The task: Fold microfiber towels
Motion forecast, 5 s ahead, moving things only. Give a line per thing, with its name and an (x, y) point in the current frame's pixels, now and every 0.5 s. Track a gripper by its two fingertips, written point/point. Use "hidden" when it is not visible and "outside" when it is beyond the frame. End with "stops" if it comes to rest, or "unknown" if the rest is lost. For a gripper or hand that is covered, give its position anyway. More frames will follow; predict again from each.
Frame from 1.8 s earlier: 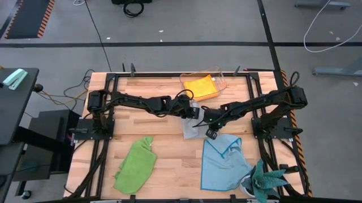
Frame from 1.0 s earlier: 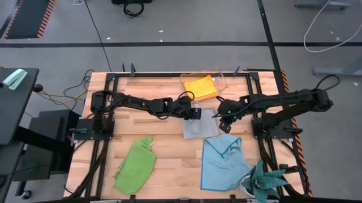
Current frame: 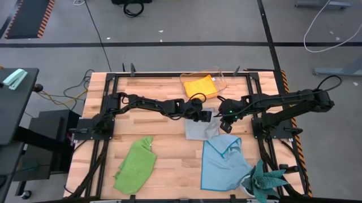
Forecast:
gray microfiber towel: (203, 123) (203, 124) (204, 125) (203, 124) (203, 124) (201, 121) (195, 120) (187, 121) (184, 121) stops
robot's left gripper: (207, 118)/(211, 118) (195, 118)/(200, 119) (184, 111)/(187, 112) (188, 121)/(191, 122) (189, 118)/(191, 119) (187, 113)/(188, 113) (180, 115)/(180, 115) (169, 118)/(170, 118) (164, 114)/(165, 114) (160, 119)/(161, 119) (162, 127)/(164, 127)

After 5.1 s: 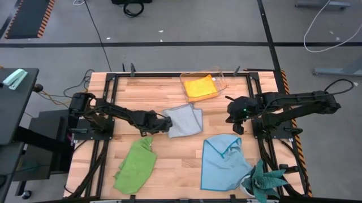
gray microfiber towel: (183, 121) (183, 121) (183, 121) (183, 121) (183, 121) (184, 121) (187, 120) (192, 120) stops
robot's left gripper: (161, 128)/(164, 127) (162, 129)/(168, 126) (166, 124)/(170, 121) (165, 123)/(169, 120) (160, 127)/(165, 124) (163, 125)/(168, 122) (169, 124)/(174, 122) (174, 126)/(178, 123) (175, 125)/(178, 123) (175, 125)/(179, 124) (176, 128)/(179, 126)
robot's right gripper: (226, 122)/(226, 121) (229, 121)/(229, 121) (229, 122)/(229, 121) (230, 122)/(230, 121) (231, 126)/(231, 126) (229, 126)/(229, 125) (229, 126)/(229, 125) (229, 126)/(229, 125) (215, 121)/(215, 121) (205, 120)/(205, 120) (202, 118)/(202, 117)

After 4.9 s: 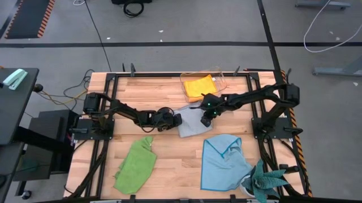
gray microfiber towel: (193, 120) (195, 119) (194, 120) (193, 121) (193, 121) (195, 120) (197, 119) (201, 119) (207, 119) (214, 112) (214, 88)
robot's left gripper: (175, 127)/(179, 126) (177, 129)/(181, 128) (176, 133)/(180, 132) (177, 131)/(181, 130) (175, 134)/(180, 132) (180, 130)/(182, 129) (184, 125)/(184, 125) (191, 124)/(191, 124) (201, 122)/(201, 122) (214, 107)/(214, 107) (213, 76)/(213, 76)
robot's right gripper: (202, 118)/(202, 118) (203, 115)/(203, 115) (203, 117)/(203, 117) (201, 118)/(201, 118) (201, 118)/(201, 118) (199, 117)/(199, 117) (199, 117)/(199, 117) (201, 115)/(201, 115) (210, 109)/(210, 109) (215, 102)/(215, 102) (231, 88)/(231, 88)

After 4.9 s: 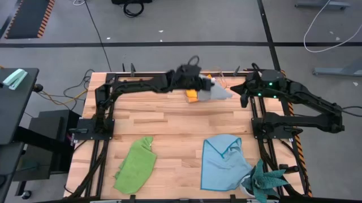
gray microfiber towel: (214, 90) (215, 82) (216, 75) (217, 67) (213, 78) (207, 87) (205, 90) (204, 90) (202, 89) stops
robot's left gripper: (213, 84)/(214, 84) (221, 64)/(221, 64) (213, 70)/(213, 70) (215, 58)/(216, 58) (209, 73)/(209, 72) (196, 88)/(196, 88) (192, 90)/(194, 90) (192, 90)/(196, 90) (187, 86)/(192, 85) (185, 78)/(188, 79) (174, 60)/(177, 61)
robot's right gripper: (230, 88)/(230, 88) (232, 90)/(232, 90) (233, 91)/(233, 91) (233, 90)/(233, 90) (234, 91)/(234, 91) (234, 91)/(234, 91) (231, 93)/(231, 93) (228, 95)/(228, 95) (224, 93)/(224, 92) (211, 93)/(211, 93) (202, 96)/(202, 96)

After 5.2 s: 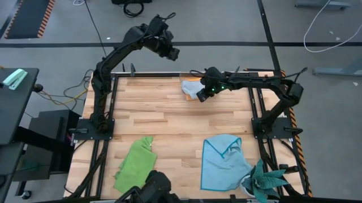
robot's left gripper: (175, 57)/(178, 58) (176, 57)/(178, 58) (178, 58)/(180, 59) (164, 65)/(166, 67) (165, 77)/(168, 79) (171, 89)/(174, 91) (175, 107)/(179, 109) (197, 131)/(201, 134) (211, 137)/(212, 141) (206, 141)/(206, 145) (204, 132)/(205, 136)
robot's right gripper: (200, 96)/(200, 96) (198, 90)/(198, 90) (200, 86)/(200, 86) (204, 84)/(205, 84) (220, 97)/(220, 97) (242, 111)/(242, 111) (258, 109)/(258, 109) (255, 111)/(255, 111) (252, 113)/(252, 113) (251, 113)/(251, 113) (249, 113)/(249, 112)

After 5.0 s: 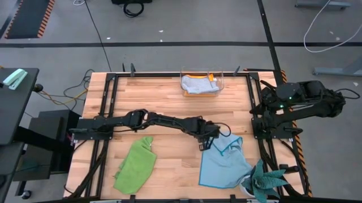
blue microfiber towel: (224, 162) (224, 162) (223, 161) (218, 157) (212, 153) (204, 146) (200, 142) stops
robot's left gripper: (204, 132)/(205, 136) (200, 134)/(202, 137) (207, 157)/(208, 158) (207, 155)/(207, 156) (199, 147)/(199, 147) (184, 131)/(185, 131) (187, 123)/(188, 124) (177, 142)/(179, 142) (176, 154)/(179, 153) (174, 145)/(177, 144) (177, 150)/(178, 150)

